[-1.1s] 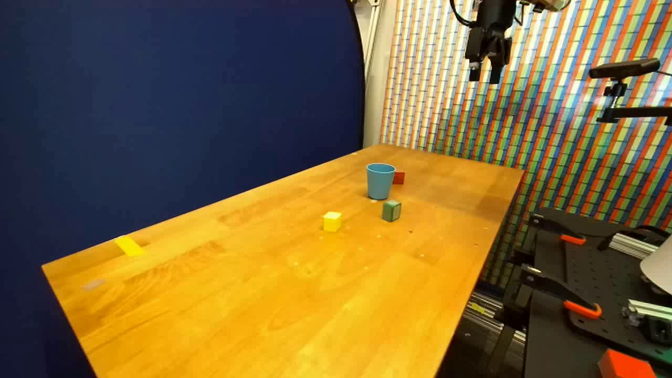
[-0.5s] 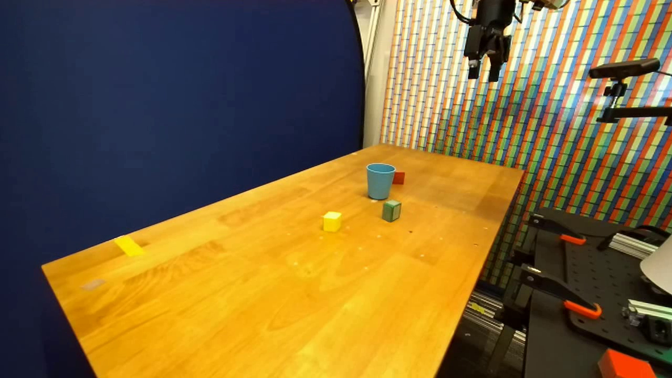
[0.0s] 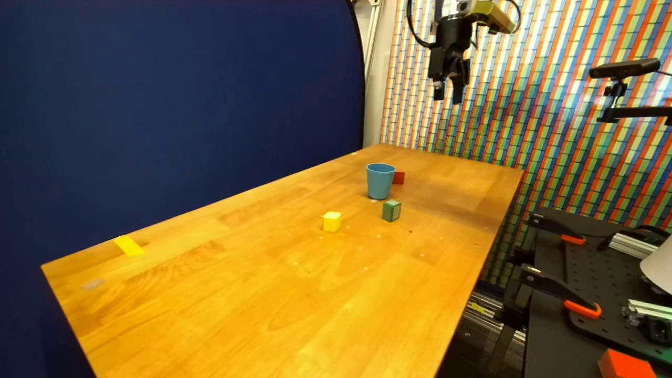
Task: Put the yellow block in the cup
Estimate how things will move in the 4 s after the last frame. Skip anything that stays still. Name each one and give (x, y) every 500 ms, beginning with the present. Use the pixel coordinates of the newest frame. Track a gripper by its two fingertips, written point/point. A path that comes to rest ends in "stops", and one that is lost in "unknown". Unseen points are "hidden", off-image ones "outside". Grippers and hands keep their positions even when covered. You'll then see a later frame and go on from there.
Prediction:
yellow block: (332, 222) (332, 222) (332, 222) (332, 222) (332, 222) (334, 211) (348, 192) (369, 168) (383, 150)
black robot gripper: (438, 100)/(457, 104) (381, 150)/(397, 145) (348, 193)/(364, 184) (334, 215)/(350, 203) (323, 227)/(341, 213) (327, 217)/(338, 207) (342, 196)/(351, 189) (362, 170)/(371, 165) (376, 151)/(386, 148)

